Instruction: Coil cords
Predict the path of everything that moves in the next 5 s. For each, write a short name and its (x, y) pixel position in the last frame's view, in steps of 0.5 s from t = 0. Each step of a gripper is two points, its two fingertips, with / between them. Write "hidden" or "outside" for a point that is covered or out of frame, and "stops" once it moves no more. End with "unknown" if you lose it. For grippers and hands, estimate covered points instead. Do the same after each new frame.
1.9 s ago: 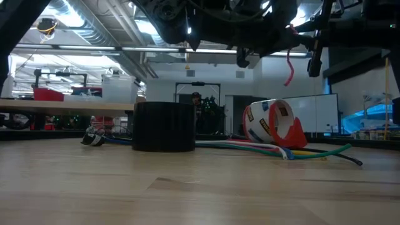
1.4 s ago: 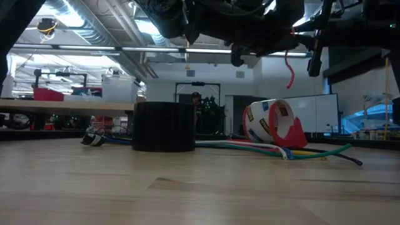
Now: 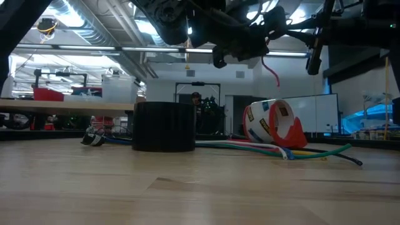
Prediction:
red cord: (267, 56) (258, 58) (272, 55) (287, 51) (303, 45) (313, 35) (300, 47) (283, 70) (280, 76) (278, 76) (276, 75)
dark cord winder spool: (275, 22) (276, 22) (276, 21) (275, 20) (276, 17) (279, 8) (273, 19) (264, 47) (263, 53) (261, 52) (257, 50)
robot's left gripper: (267, 51)/(267, 51) (257, 45)/(257, 45) (257, 37)/(257, 37) (255, 35)/(260, 34) (252, 51)/(261, 49) (273, 39)/(279, 32) (266, 29)/(269, 20) (284, 35)/(291, 29) (275, 43)/(282, 38) (277, 52)/(284, 46) (276, 48)/(283, 42)
robot's right gripper: (279, 30)/(279, 30) (278, 32)/(278, 32) (278, 36)/(278, 37) (278, 33)/(278, 33) (283, 16)/(283, 17) (286, 15)/(286, 15) (280, 30)/(280, 30) (272, 56)/(272, 56) (271, 60)/(272, 60) (270, 53)/(270, 53) (269, 51)/(269, 51)

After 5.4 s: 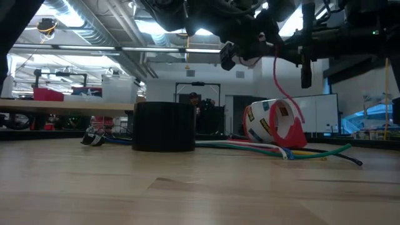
red cord: (274, 74) (276, 72) (278, 70) (278, 64) (277, 61) (278, 61) (279, 65) (277, 69) (262, 74) (260, 74) (258, 71)
dark cord winder spool: (254, 49) (254, 49) (255, 49) (255, 52) (256, 54) (257, 59) (259, 69) (259, 72) stops
robot's left gripper: (276, 51)/(283, 45) (280, 48)/(281, 47) (280, 43)/(281, 43) (280, 40)/(281, 40) (282, 31)/(282, 31) (284, 33)/(284, 32) (287, 31)/(287, 31) (284, 38)/(284, 38) (269, 46)/(269, 46) (268, 46)/(268, 46) (264, 39)/(264, 39)
robot's right gripper: (264, 52)/(265, 52) (265, 52)/(265, 52) (265, 54)/(265, 54) (265, 56)/(265, 57) (265, 61)/(265, 61) (266, 66)/(266, 66) (268, 77)/(268, 77) (269, 80)/(269, 80) stops

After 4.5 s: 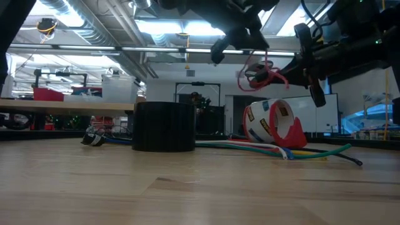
red cord: (260, 74) (258, 71) (256, 67) (256, 65) (259, 61) (262, 58) (265, 52) (267, 46) (264, 43) (254, 45) (251, 47)
dark cord winder spool: (260, 74) (259, 72) (258, 71) (257, 70) (256, 68) (254, 74) (253, 78) (253, 77) (252, 69) (250, 59) (248, 53)
robot's left gripper: (268, 46)/(268, 46) (264, 39)/(264, 39) (260, 43)/(260, 43) (264, 38)/(264, 38) (272, 33)/(272, 32) (281, 19)/(281, 19) (289, 4)/(289, 4) outside outside (294, 8)/(294, 8) (291, 19)/(291, 19)
robot's right gripper: (269, 81)/(269, 81) (269, 82)/(269, 82) (268, 78)/(268, 78) (268, 78)/(268, 79) (268, 78)/(268, 78) (264, 85)/(264, 85) (264, 87)/(264, 87) (264, 86)/(264, 86) (260, 75)/(260, 76) (258, 65)/(258, 65) (257, 60)/(257, 60)

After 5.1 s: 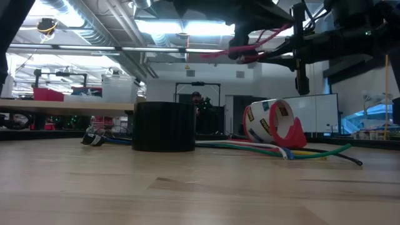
red cord: (251, 47) (255, 62) (254, 65) (248, 66) (247, 64) (248, 66) (257, 73) (266, 79) (272, 83) (274, 83) (278, 83)
dark cord winder spool: (248, 52) hidden hidden (261, 24) (277, 25) (282, 29) (283, 29) (283, 29) (283, 28) stops
robot's left gripper: (291, 23)/(291, 23) (279, 50)/(279, 50) (271, 59)/(271, 59) (256, 65)/(256, 65) (241, 69)/(241, 69) (237, 74)/(237, 74) (242, 81)/(243, 81) (243, 91)/(252, 89) (262, 91)/(271, 88) (278, 79)/(287, 76) (270, 80)/(279, 78)
robot's right gripper: (257, 60)/(257, 61) (256, 47)/(256, 47) (257, 36)/(257, 36) (265, 29)/(265, 30) (285, 30)/(285, 30) (291, 36)/(291, 36) stops

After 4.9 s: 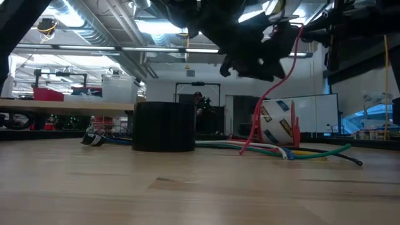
red cord: (278, 83) (278, 83) (280, 83) (281, 83) (281, 83) (281, 83) (271, 85) (258, 87) (249, 92) (253, 97) (265, 89)
dark cord winder spool: (286, 26) (285, 27) (285, 27) (285, 27) (285, 27) (286, 25) (286, 36) (286, 50) (285, 69) (281, 88) (274, 90)
robot's left gripper: (274, 79)/(283, 77) (270, 76)/(280, 73) (286, 80)/(296, 74) (289, 77)/(300, 72) (278, 76)/(289, 74) (275, 92)/(285, 90) (267, 89)/(270, 89) (254, 99)/(255, 99) (240, 95)/(240, 95) (251, 90)/(251, 90) (266, 73)/(266, 73)
robot's right gripper: (291, 33)/(291, 34) (291, 35)/(291, 35) (291, 37)/(291, 37) (291, 37)/(291, 37) (291, 37)/(291, 37) (291, 31)/(291, 31) (291, 33)/(291, 33) (294, 49)/(294, 49) (300, 77)/(300, 78) (292, 93)/(292, 93) (286, 97)/(286, 98)

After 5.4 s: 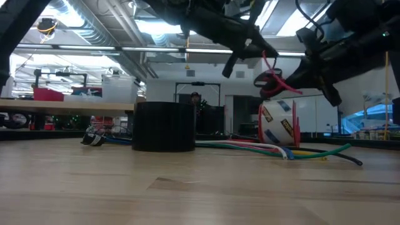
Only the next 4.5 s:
red cord: (275, 78) (280, 67) (279, 68) (276, 73) (277, 71) (276, 70) (277, 70) (280, 67) (275, 68) (273, 71)
dark cord winder spool: (269, 83) (265, 63) (263, 49) (265, 46) (280, 40) (288, 37) (288, 35) (289, 31) (290, 37) (294, 54)
robot's left gripper: (278, 55)/(278, 54) (287, 43)/(288, 42) (288, 45)/(288, 45) (278, 64)/(278, 63) (272, 71)/(272, 71) (272, 71)/(272, 70) (274, 70)/(274, 69) (272, 73)/(277, 69) (270, 77)/(270, 76) (256, 89)/(256, 89)
robot's right gripper: (281, 89)/(281, 89) (273, 69)/(273, 70) (270, 54)/(270, 54) (271, 51)/(271, 51) (287, 48)/(287, 48) (298, 43)/(298, 44) (298, 42)/(298, 43) (297, 39)/(297, 39) (299, 43)/(299, 43) (310, 62)/(310, 62)

